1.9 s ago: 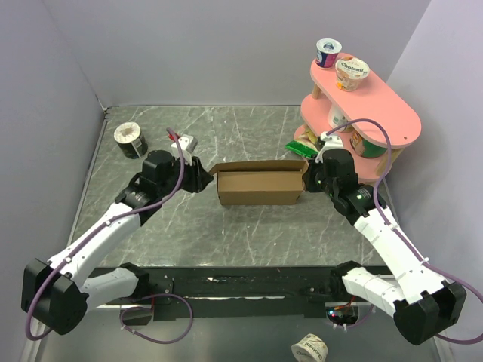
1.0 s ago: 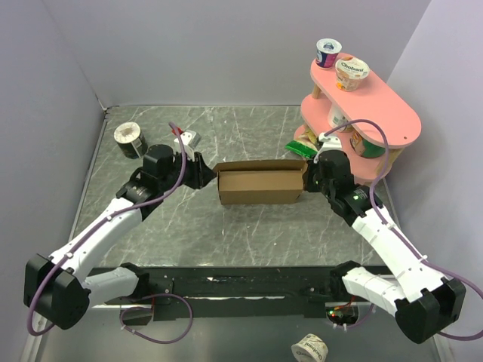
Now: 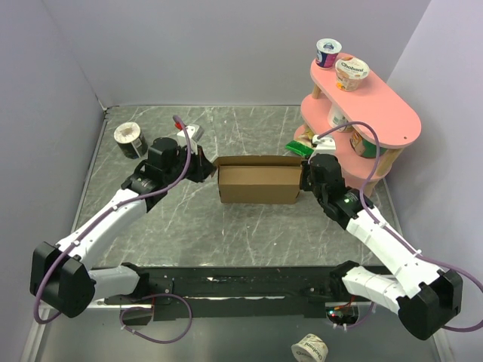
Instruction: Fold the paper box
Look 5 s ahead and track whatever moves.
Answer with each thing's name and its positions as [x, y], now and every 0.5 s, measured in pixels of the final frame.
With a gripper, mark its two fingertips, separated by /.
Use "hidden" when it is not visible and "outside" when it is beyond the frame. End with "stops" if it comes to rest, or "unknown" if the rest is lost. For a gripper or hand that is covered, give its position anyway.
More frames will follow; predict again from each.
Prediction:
robot's left gripper: [216, 167]/[216, 167] [216, 166]/[216, 166] [219, 159]/[219, 159] [220, 156]/[220, 156] [221, 155]/[221, 155] [221, 156]/[221, 156] [222, 157]/[222, 157] [221, 157]/[221, 157] [218, 160]/[219, 160] [217, 164]/[220, 165] [217, 164]/[220, 165]

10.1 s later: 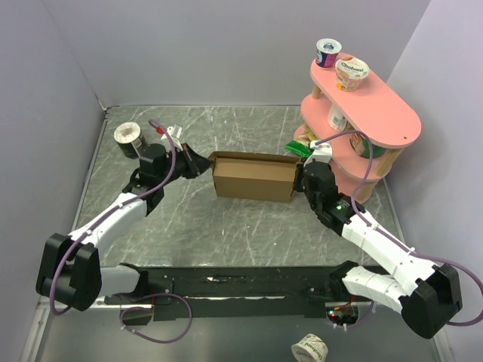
robot's left gripper: [213, 163]/[213, 163] [213, 164]/[213, 164] [214, 164]/[214, 164] [214, 166]/[214, 166] [215, 162]/[215, 162] [216, 161]/[216, 161] [216, 161]/[216, 161] [217, 161]/[218, 161] [209, 176]/[226, 180] [198, 176]/[216, 178] [203, 148]/[215, 147]
robot's right gripper: [296, 173]/[296, 173] [296, 173]/[296, 173] [296, 173]/[296, 173] [296, 173]/[296, 173] [287, 189]/[310, 188] [293, 164]/[319, 161] [276, 143]/[301, 140] [277, 153]/[299, 154] [281, 153]/[299, 155] [285, 157]/[300, 159] [288, 162]/[299, 164]

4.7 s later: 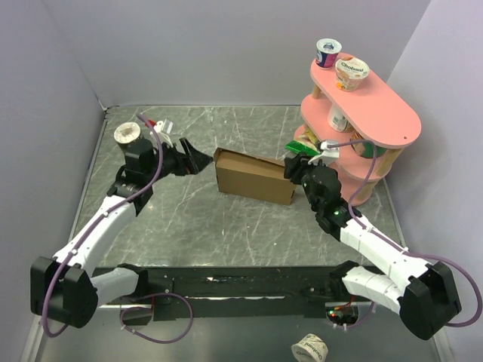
robot's left gripper: [196, 159]/[212, 158] [209, 142]/[217, 141] [217, 146]/[224, 146] [221, 142]/[223, 142] [218, 146]/[224, 145] [222, 142]/[226, 142] [220, 143]/[226, 143] [222, 143]/[227, 143] [225, 142]/[229, 142] [225, 148]/[228, 148] [226, 149]/[228, 149]
robot's right gripper: [287, 160]/[299, 161] [287, 162]/[299, 164] [288, 162]/[299, 164] [288, 163]/[299, 164] [288, 163]/[299, 164] [289, 163]/[300, 165] [289, 164]/[300, 166] [289, 165]/[301, 167] [290, 165]/[301, 167] [291, 165]/[302, 167] [288, 169]/[308, 171]

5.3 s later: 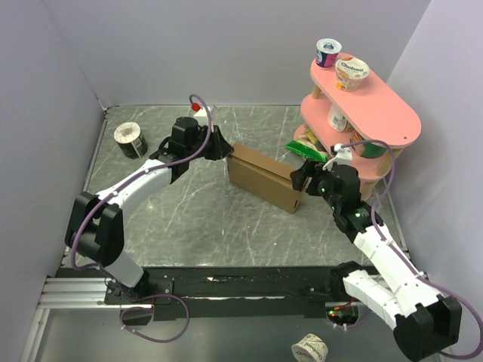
robot's left gripper: [230, 150]/[232, 150] [231, 150]/[233, 150] [231, 150]/[233, 150] [231, 150]/[233, 150] [231, 150]/[233, 150] [231, 150]/[233, 150] [233, 150]/[234, 151] [232, 150]/[235, 151] [231, 149]/[237, 152] [220, 147]/[234, 152] [217, 165]/[226, 166]
robot's right gripper: [292, 174]/[313, 177] [302, 179]/[320, 184] [299, 187]/[313, 191] [301, 181]/[314, 184] [303, 179]/[307, 181] [304, 182]/[306, 183] [307, 183]/[308, 183] [309, 182]/[310, 182] stops

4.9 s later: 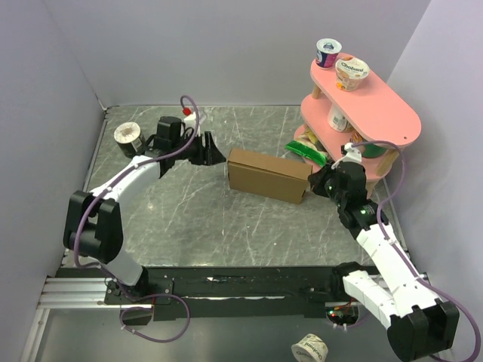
robot's left gripper: [216, 158]/[225, 160] [219, 156]/[227, 155] [225, 156]/[230, 154] [225, 161]/[229, 159] [227, 160]/[229, 159] [229, 156]/[232, 157] stops
robot's right gripper: [310, 179]/[310, 179] [310, 180]/[310, 180] [310, 180]/[310, 180] [309, 180]/[309, 180] [309, 180]/[309, 180] [310, 179]/[310, 179] [312, 179]/[312, 179] [308, 181]/[321, 185] [305, 184]/[320, 190] [309, 179]/[318, 187] [313, 176]/[320, 183]

